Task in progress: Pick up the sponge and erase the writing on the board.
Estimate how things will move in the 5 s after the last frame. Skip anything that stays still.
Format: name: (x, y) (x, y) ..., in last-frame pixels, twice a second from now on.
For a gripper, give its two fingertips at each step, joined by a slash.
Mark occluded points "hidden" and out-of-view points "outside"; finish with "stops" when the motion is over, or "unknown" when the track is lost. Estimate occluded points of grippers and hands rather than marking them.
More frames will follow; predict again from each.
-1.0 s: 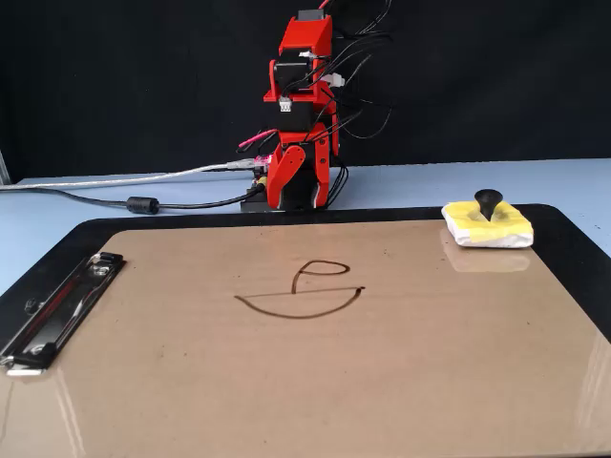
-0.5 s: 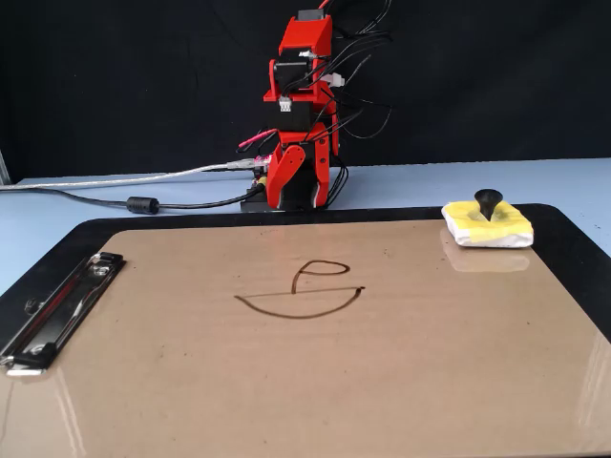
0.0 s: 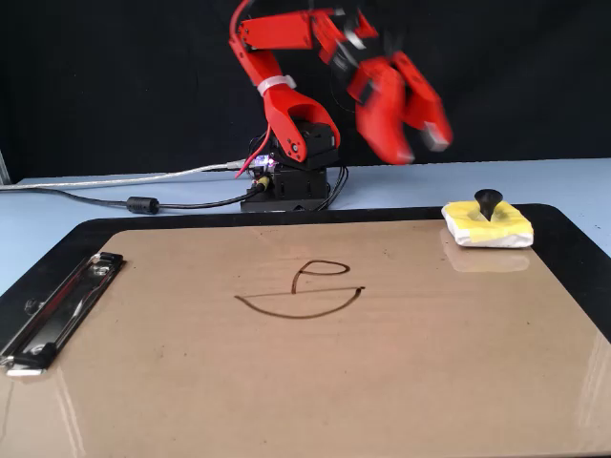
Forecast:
yellow and white sponge with black knob: (488, 222) (488, 222) (462, 198) (435, 175) (313, 229) (250, 260) (268, 257) (254, 262) (274, 257) (296, 248) (306, 242)
red robot gripper: (406, 162)/(444, 148) (483, 208)/(507, 186) (461, 190)/(485, 173) (439, 173)/(464, 160) (300, 231)/(327, 228) (228, 264)/(254, 267) (250, 262)/(268, 264) (234, 266)/(251, 268) (255, 261)/(272, 262) (281, 253)/(298, 252) (294, 247)/(311, 246)

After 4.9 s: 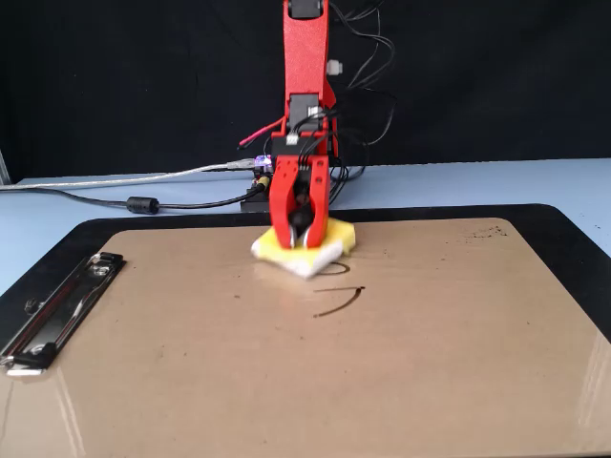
yellow and white sponge with black knob: (304, 242) (316, 240) (338, 253) (335, 232) (312, 242) (318, 284) (321, 277) (324, 269) (326, 259) (380, 235) (468, 216)
red robot gripper: (290, 247)/(307, 246) (307, 246)/(324, 245) (334, 260)/(350, 259) (332, 239)/(347, 237) (305, 247)/(322, 246) (313, 291)/(332, 291) (316, 283)/(335, 283) (320, 275)/(338, 274) (322, 264)/(341, 263) (386, 238)/(403, 233) (490, 219)/(505, 204)

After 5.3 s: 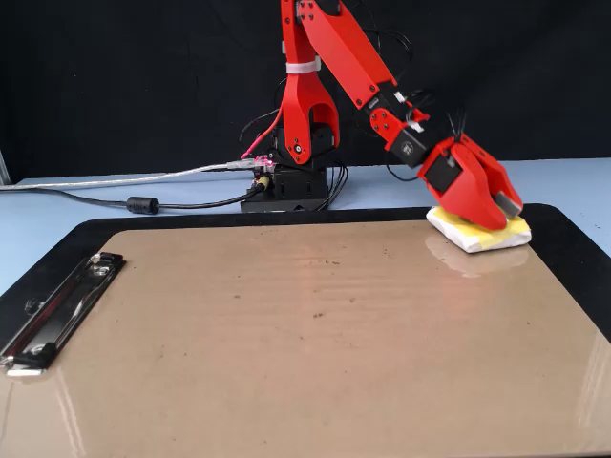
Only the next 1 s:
red robot gripper: (504, 226)/(521, 209) (363, 208)/(395, 201) (278, 197)/(320, 196)

